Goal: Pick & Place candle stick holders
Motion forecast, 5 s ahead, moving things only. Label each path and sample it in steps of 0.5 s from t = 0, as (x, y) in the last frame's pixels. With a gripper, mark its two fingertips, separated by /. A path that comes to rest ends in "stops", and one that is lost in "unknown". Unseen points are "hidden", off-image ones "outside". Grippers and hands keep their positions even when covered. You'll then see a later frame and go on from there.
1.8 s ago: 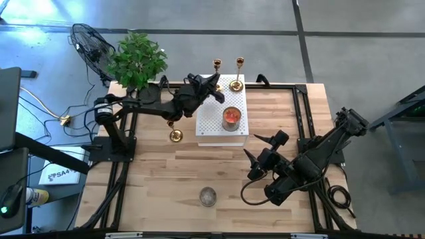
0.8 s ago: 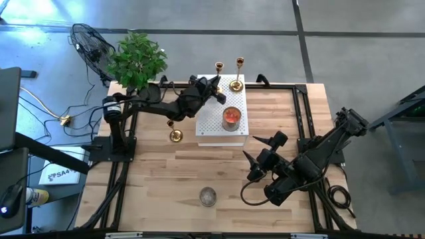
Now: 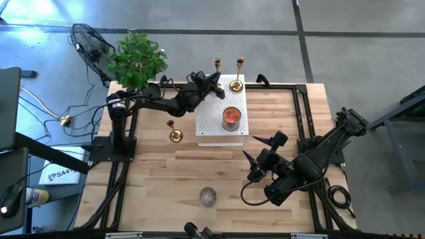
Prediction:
robot's left gripper: (219, 73)/(220, 74) (222, 77)/(223, 78) (223, 78)/(224, 79) (222, 77)/(223, 78) (223, 77)/(224, 78) (224, 79)/(226, 80) (222, 78)/(228, 83) (221, 78)/(230, 87) (216, 75)/(226, 84) (212, 79)/(221, 89) (207, 90)/(214, 104)

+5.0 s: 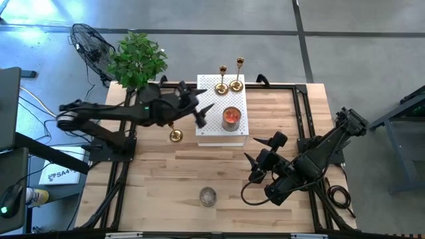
robot's left gripper: (207, 90)/(214, 104) (186, 112)/(189, 126) (176, 127)/(177, 141) (177, 145)/(175, 157) (186, 152)/(186, 163) (194, 164)/(194, 176) (198, 170)/(199, 183) (202, 179)/(204, 193) stops
robot's right gripper: (245, 152)/(253, 139) (245, 151)/(254, 137) (243, 150)/(252, 137) (241, 152)/(249, 139) (238, 156)/(245, 142) (237, 158)/(244, 144) (238, 162)/(243, 148) (240, 169)/(245, 154) (243, 177)/(248, 162) (244, 180)/(248, 165) (244, 181)/(248, 165)

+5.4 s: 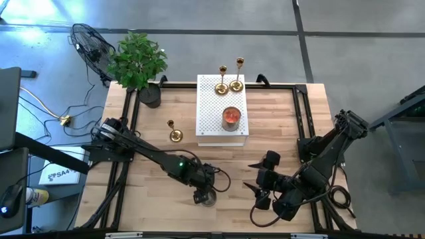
gray glass candle holder: (208, 197) (206, 194) (204, 188) (205, 171) (205, 132) (205, 109) (210, 104) stops
robot's left gripper: (202, 176)/(206, 189) (202, 177)/(204, 184) (203, 179)/(203, 179) (201, 162)/(201, 162) (199, 114)/(199, 114) (197, 93)/(197, 93) (205, 90)/(205, 90) (209, 90)/(209, 90) (211, 91)/(211, 91) (212, 96)/(212, 96) (211, 94)/(211, 95)
robot's right gripper: (244, 182)/(248, 166) (244, 182)/(248, 166) (244, 182)/(248, 166) (245, 183)/(248, 167) (243, 194)/(245, 177) (241, 191)/(244, 173) (238, 189)/(241, 172) stops

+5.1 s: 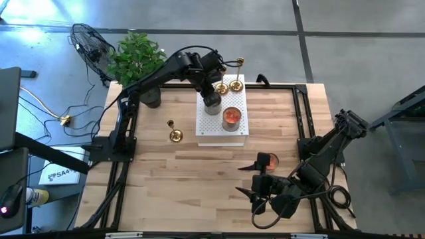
robot's left gripper: (210, 93)/(211, 94) (210, 93)/(211, 93) (211, 94)/(212, 94) (210, 97)/(210, 98) (208, 92)/(211, 98) (207, 87)/(210, 94) (192, 100)/(195, 107) (193, 121)/(194, 130) (166, 109)/(169, 117) (164, 120)/(167, 126) (161, 116)/(164, 123)
robot's right gripper: (236, 187)/(238, 170) (236, 188)/(238, 170) (236, 188)/(238, 171) (236, 188)/(238, 171) (236, 188)/(238, 171) (236, 188)/(238, 171) (237, 188)/(239, 170) (237, 187)/(239, 170) (238, 185)/(239, 168) (232, 175)/(235, 159) (232, 174)/(234, 157)

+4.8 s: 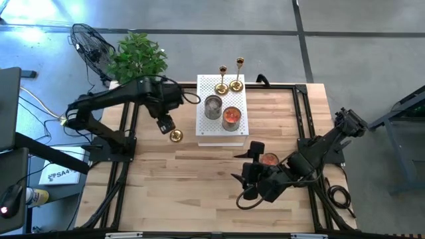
brass candlestick holder: (175, 132) (175, 132) (175, 132) (175, 132) (175, 132) (175, 132) (175, 132) (174, 132) (173, 133) (180, 127) (183, 126)
robot's left gripper: (162, 114)/(166, 121) (165, 114)/(169, 121) (167, 116)/(171, 122) (168, 116)/(172, 122) (171, 119)/(175, 125) (169, 120)/(172, 127) (166, 122)/(170, 128) (168, 124)/(168, 126) (165, 124)/(165, 124) (173, 118)/(173, 118) (176, 113)/(176, 113)

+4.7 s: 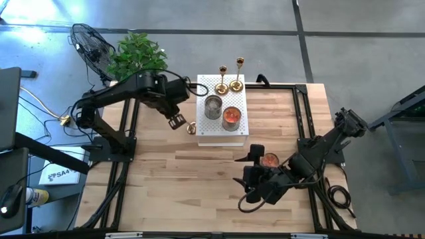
brass candlestick holder: (185, 123) (183, 128) (180, 127) (179, 115) (181, 97) (185, 83) (189, 76) (192, 81) (198, 83) (200, 86) (200, 88)
robot's left gripper: (175, 113)/(175, 113) (175, 114)/(175, 114) (169, 117)/(169, 117) (161, 109)/(161, 109) (161, 94)/(161, 94) (174, 77)/(174, 77) (176, 70)/(176, 70) (182, 74)/(182, 74) (186, 74)/(186, 74) (189, 78)/(189, 78) (189, 77)/(189, 78)
robot's right gripper: (233, 178)/(235, 162) (235, 179)/(236, 163) (235, 179)/(236, 163) (234, 178)/(235, 161) (232, 171)/(234, 156) (232, 170)/(233, 154) (232, 171)/(234, 155) (232, 169)/(233, 153) stops

